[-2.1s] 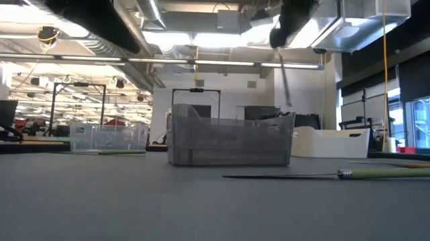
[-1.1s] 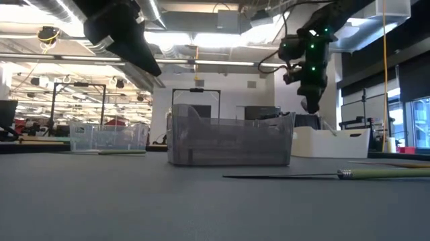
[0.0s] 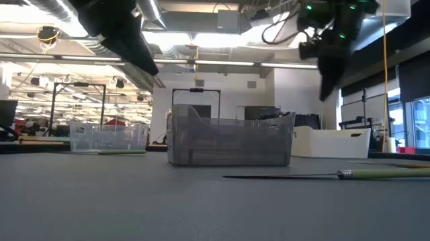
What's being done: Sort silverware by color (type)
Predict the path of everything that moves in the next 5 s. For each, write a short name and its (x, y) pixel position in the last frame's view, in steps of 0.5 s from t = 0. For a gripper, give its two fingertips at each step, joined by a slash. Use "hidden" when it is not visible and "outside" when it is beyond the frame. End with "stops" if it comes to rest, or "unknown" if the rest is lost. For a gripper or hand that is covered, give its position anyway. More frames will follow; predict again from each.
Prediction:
gold utensil: (403, 165) (403, 165) (403, 165) (404, 164) (400, 154) (390, 128) (304, 77) (257, 91) (250, 106) (250, 117) (235, 139)
robot's left gripper: (155, 72)/(157, 74) (157, 72)/(160, 71) (147, 64)/(149, 60) (151, 60)/(153, 54) (153, 58)/(156, 52) (153, 57)/(156, 52) (154, 57)/(156, 52) (154, 56)/(157, 51) (155, 55)/(158, 49) (156, 55)/(159, 49) (161, 47)/(164, 40)
robot's right gripper: (322, 99)/(323, 101) (373, 137)/(373, 136) (406, 160)/(406, 161) (415, 171)/(416, 170) (410, 168)/(409, 168) (382, 128)/(381, 128) (296, 74)/(296, 74) (240, 72)/(240, 72) (245, 116)/(245, 116) (246, 117)/(246, 117) (292, 77)/(286, 83)

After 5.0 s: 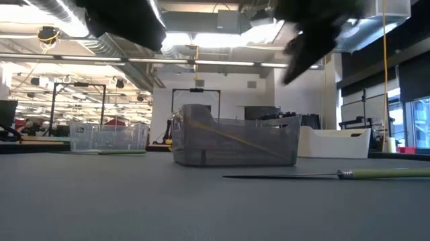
robot's left gripper: (161, 47)/(164, 40) (183, 5)/outside outside outside outside outside outside outside outside outside outside
robot's right gripper: (292, 77)/(286, 83) outside outside outside outside outside outside outside outside outside (401, 77)/(400, 77)

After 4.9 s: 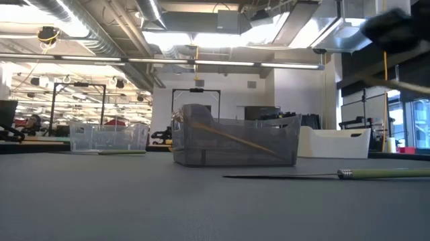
gold utensil: (411, 87) (308, 56) (230, 50) (237, 91) (234, 68) (227, 93) (224, 119) (236, 138) stops
robot's right gripper: outside (282, 34)/(281, 35) (222, 42)/(222, 42) (236, 88)/(236, 88) (222, 56)/(222, 57) (211, 92)/(211, 92) (221, 116)/(221, 116) (264, 64)/(256, 72) outside outside outside

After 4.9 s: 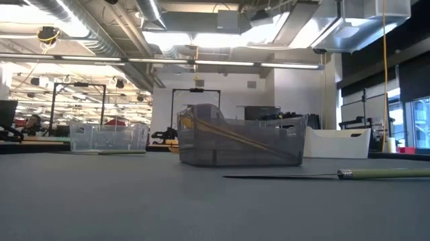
gold utensil: hidden hidden hidden hidden (385, 25) (275, 49) (250, 82) (246, 126) (239, 139) stops
robot's left gripper: outside outside outside outside outside outside outside outside outside (206, 37)/(207, 31) (198, 93)/(201, 96)
robot's right gripper: outside outside outside outside (425, 71)/(424, 71) (264, 41)/(264, 41) (231, 70)/(231, 70) (250, 123)/(250, 123) (259, 106)/(257, 103) (263, 79)/(262, 78) (253, 99)/(254, 98)

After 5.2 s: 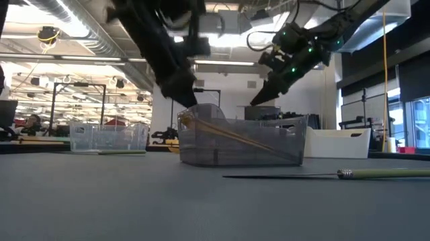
gold utensil: (198, 151) (198, 151) (198, 151) (198, 151) (198, 151) (198, 151) (198, 147) (203, 130) (207, 113) (210, 95) (213, 85)
robot's left gripper: (196, 108)/(198, 111) (208, 95)/(210, 97) (198, 106)/(200, 105) (192, 136)/(194, 135) (185, 141)/(186, 141) (183, 151)/(184, 151) (182, 156)/(182, 156) (185, 151)/(185, 151) (190, 118)/(190, 118) (178, 90)/(178, 90) (177, 87)/(177, 87)
robot's right gripper: (251, 103)/(252, 102) (247, 111)/(248, 109) (250, 116)/(252, 114) (251, 120)/(253, 118) (251, 122)/(253, 121) (251, 123)/(253, 121) (251, 122)/(252, 120) (251, 122)/(253, 121) (267, 114)/(268, 114) (280, 117)/(281, 118) (280, 117)/(281, 118)

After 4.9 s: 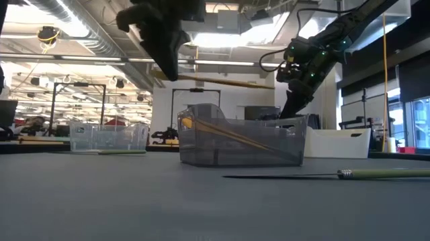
gold utensil: (211, 80) (222, 104) (233, 128) (238, 137) stops
green-handled knife: (99, 153) (99, 153) (99, 153) (99, 153) (99, 153) (99, 153) (99, 153) (99, 153) (95, 152) (107, 128) (121, 105)
robot's left gripper: (175, 82)/(175, 82) (195, 114)/(194, 114) (197, 90)/(196, 90) (132, 88)/(129, 87) (113, 113)/(111, 113) (140, 110)/(140, 111) (130, 133)/(130, 134) (116, 156)/(114, 158) (116, 156)/(115, 156) (132, 110)/(132, 110) (139, 93)/(140, 94)
robot's right gripper: (280, 117)/(282, 118) (277, 118)/(279, 119) (276, 124)/(278, 124) (273, 121)/(274, 122) (271, 84)/(270, 85) (276, 73)/(273, 76) stops

